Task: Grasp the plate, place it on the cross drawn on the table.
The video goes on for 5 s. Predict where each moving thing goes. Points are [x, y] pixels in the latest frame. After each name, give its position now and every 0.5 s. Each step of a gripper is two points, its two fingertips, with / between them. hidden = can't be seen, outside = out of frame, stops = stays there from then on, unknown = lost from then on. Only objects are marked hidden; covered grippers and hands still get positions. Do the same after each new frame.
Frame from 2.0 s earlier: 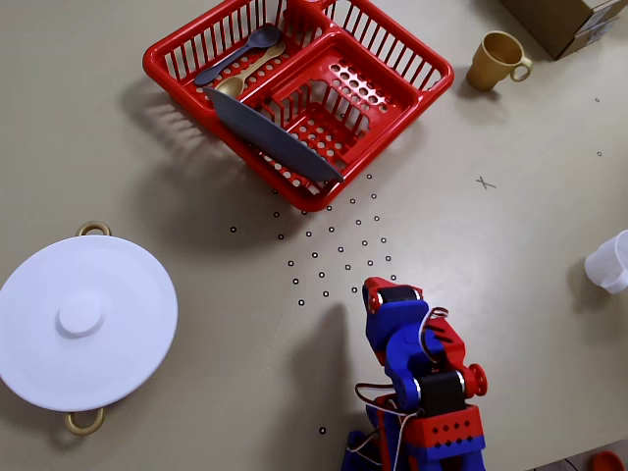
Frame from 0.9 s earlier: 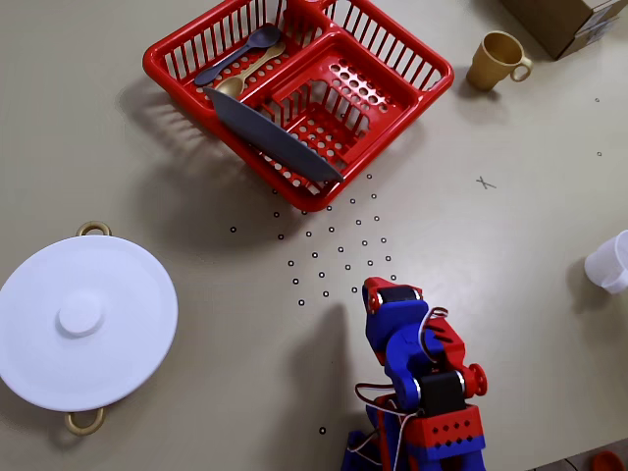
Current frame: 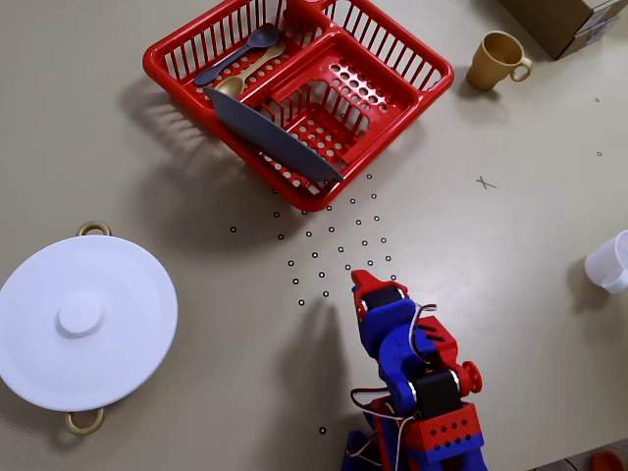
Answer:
grey-blue plate: [273, 138] [273, 138] [273, 138] [273, 138] [273, 138] [273, 138] [271, 138] [271, 132] [286, 112] [301, 102] [353, 111]
red and blue gripper: [354, 272]/[356, 289] [339, 236]/[357, 286] [329, 219]/[354, 254] [320, 202]/[350, 222] [311, 179]/[343, 192] [296, 183]/[329, 176] [290, 187]/[318, 170] [282, 175]/[307, 165] [295, 168]/[307, 163] [312, 161]/[322, 157] [362, 166]/[371, 162]

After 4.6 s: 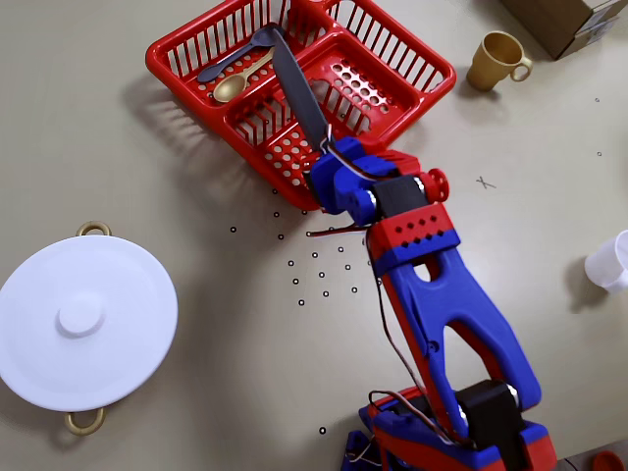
grey-blue plate: [304, 101] [365, 114] [426, 126] [488, 159] [485, 174] [487, 174] [481, 179] stops
red and blue gripper: [316, 160]/[326, 156] [373, 168]/[383, 164] [430, 175]/[440, 172] [487, 199]/[496, 196] [483, 206]/[493, 202] [474, 206]/[483, 201] [454, 218]/[470, 221] [437, 228]/[448, 233] [401, 192]/[404, 203] [354, 205]/[357, 219] [348, 252]/[347, 263]

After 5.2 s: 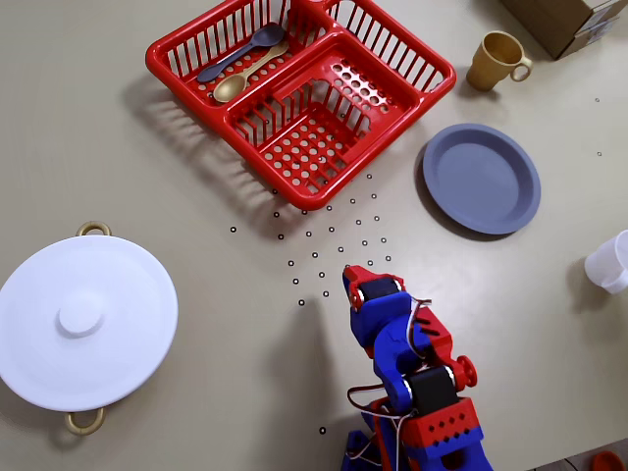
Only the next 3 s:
red and blue gripper: [347, 268]/[346, 279] [352, 284]/[351, 293] stops

